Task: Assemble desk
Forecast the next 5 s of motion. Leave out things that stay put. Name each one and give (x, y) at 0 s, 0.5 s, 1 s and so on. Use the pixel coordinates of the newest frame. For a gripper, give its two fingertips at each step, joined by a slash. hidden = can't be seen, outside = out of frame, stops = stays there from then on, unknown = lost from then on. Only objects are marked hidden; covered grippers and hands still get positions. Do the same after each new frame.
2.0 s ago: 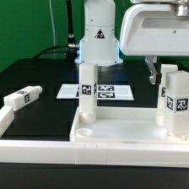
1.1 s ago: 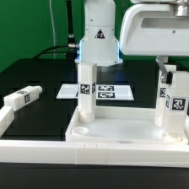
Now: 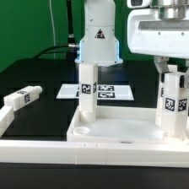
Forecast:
white desk leg: (175, 104) (177, 105) (179, 106) stops
gripper: (169, 82)/(184, 85) (172, 83)/(182, 86) (174, 83)/(180, 86) (167, 82)/outside (167, 82)/outside (164, 84)/outside (164, 84)/outside (174, 84)/outside (174, 84)/outside (173, 84)/(187, 86) (177, 83)/(187, 86)

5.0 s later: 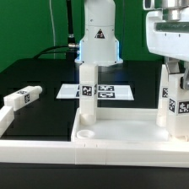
gripper: (177, 83)/(187, 86) (169, 82)/outside (167, 82)/outside (167, 83)/outside (167, 84)/outside (176, 84)/outside (173, 83)/outside (175, 83)/outside (178, 83)/outside (166, 84)/outside (162, 85)/outside

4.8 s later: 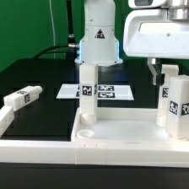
white desk leg: (180, 108) (180, 108) (179, 108) (176, 108) (176, 108) (177, 109) (179, 110) (180, 110) (180, 110) (180, 110) (178, 110)
gripper: (164, 84)/outside (162, 86)/outside (162, 87)/outside (171, 86)/outside (167, 87)/(186, 87) (168, 87)/(183, 89) (172, 86)/(184, 90) (162, 85)/outside (160, 86)/outside (161, 87)/outside (168, 87)/outside

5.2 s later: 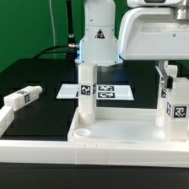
gripper: (171, 87)/outside (171, 86)/outside (168, 86)/(185, 88) (173, 86)/(184, 89) (167, 85)/outside (162, 85)/outside (164, 87)/outside (162, 89)/outside (172, 89)/outside (171, 88)/outside (170, 87)/(187, 90)

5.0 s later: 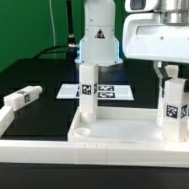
white desk leg: (176, 111) (176, 111) (176, 111) (177, 111) (177, 111) (177, 111) (175, 111) (171, 110) (168, 110) (161, 110) (172, 104)
white desk top: (128, 128) (128, 128) (128, 128) (128, 128) (128, 128) (128, 128) (127, 127) (125, 125) (123, 124) (120, 124) (123, 125)
white desk leg: (89, 92) (89, 92) (89, 92) (89, 92) (89, 92) (89, 92) (89, 91) (90, 88) (92, 85) (91, 87) (79, 92)
white desk leg: (167, 96) (167, 96) (167, 96) (167, 96) (167, 96) (167, 96) (167, 96) (167, 96) (167, 95) (165, 96) (155, 91)
gripper: (170, 87)/(187, 90) (172, 87)/(185, 90) (171, 86)/(187, 92) (170, 85)/outside (166, 87)/outside (164, 88)/outside (170, 88)/outside (172, 88)/outside (167, 86)/(185, 88) (153, 84)/(170, 88) (142, 71)/(177, 77)

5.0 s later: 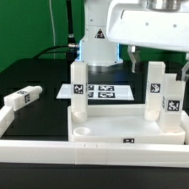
gripper: (142, 71)/(177, 77) (84, 62)/(118, 67) (86, 63)/(120, 68) (59, 61)/(91, 65) (9, 59)/(38, 62) (2, 67)/(28, 71) outside/(11, 81) outside/(13, 86) outside/(16, 86) outside/(18, 92) (1, 94)/(21, 97)

